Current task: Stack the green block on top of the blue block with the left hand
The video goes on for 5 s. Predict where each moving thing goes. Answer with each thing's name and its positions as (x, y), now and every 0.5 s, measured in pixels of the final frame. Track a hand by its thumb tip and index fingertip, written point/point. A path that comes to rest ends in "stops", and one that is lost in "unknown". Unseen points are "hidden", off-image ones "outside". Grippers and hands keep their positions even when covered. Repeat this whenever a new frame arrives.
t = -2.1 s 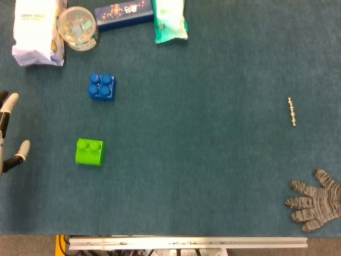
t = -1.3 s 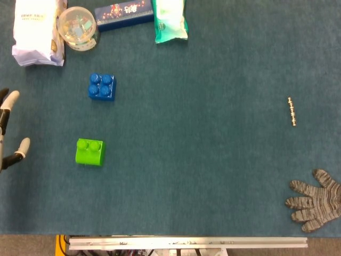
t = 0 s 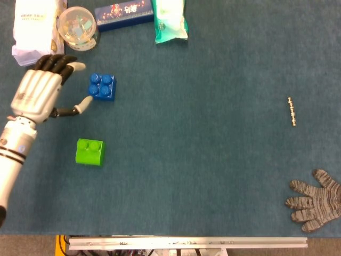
blue block: (102, 87) (102, 87) (102, 87) (103, 89) (104, 97) (102, 99) stops
green block: (91, 152) (91, 152) (91, 152) (91, 152) (91, 152) (91, 152) (91, 152) (91, 152) (91, 152) (89, 151) (80, 149)
left robot hand: (91, 98)/(84, 67) (107, 84)/(97, 63) (117, 82)/(104, 67) (123, 86)/(108, 75) (128, 99)/(114, 86) (124, 113)/(116, 86) (119, 144)/(118, 106) (112, 162)/(120, 124) (100, 174)/(119, 143) (92, 178)/(106, 157) (79, 175)/(92, 152)

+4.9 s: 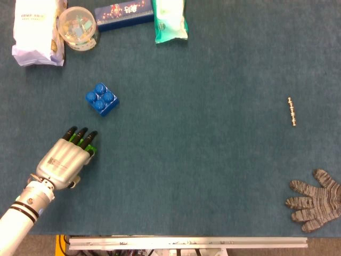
green block: (80, 149) (77, 148) (76, 147) (74, 145) (62, 133) (57, 127) (56, 122) (59, 113) (65, 102) (79, 100) (90, 98)
left robot hand: (79, 178)/(91, 156) (81, 166)/(95, 134) (88, 159)/(99, 115) (83, 156)/(91, 109) (67, 145)/(69, 109) (61, 140)/(56, 109) (59, 135)/(51, 107) (62, 126)/(53, 98) (70, 116)/(59, 87) (82, 113)/(76, 84) (87, 112)/(93, 83)

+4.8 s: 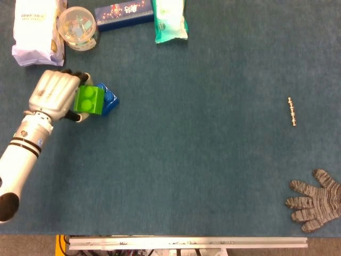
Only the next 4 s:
green block: (89, 100) (93, 96) (98, 97) stops
left robot hand: (87, 114)/(91, 84) (87, 109)/(98, 81) (90, 108)/(107, 83) (91, 107)/(110, 83) (91, 107)/(110, 83) (90, 107)/(109, 83) (90, 108)/(108, 83) (90, 108)/(106, 83) (86, 101)/(105, 66)

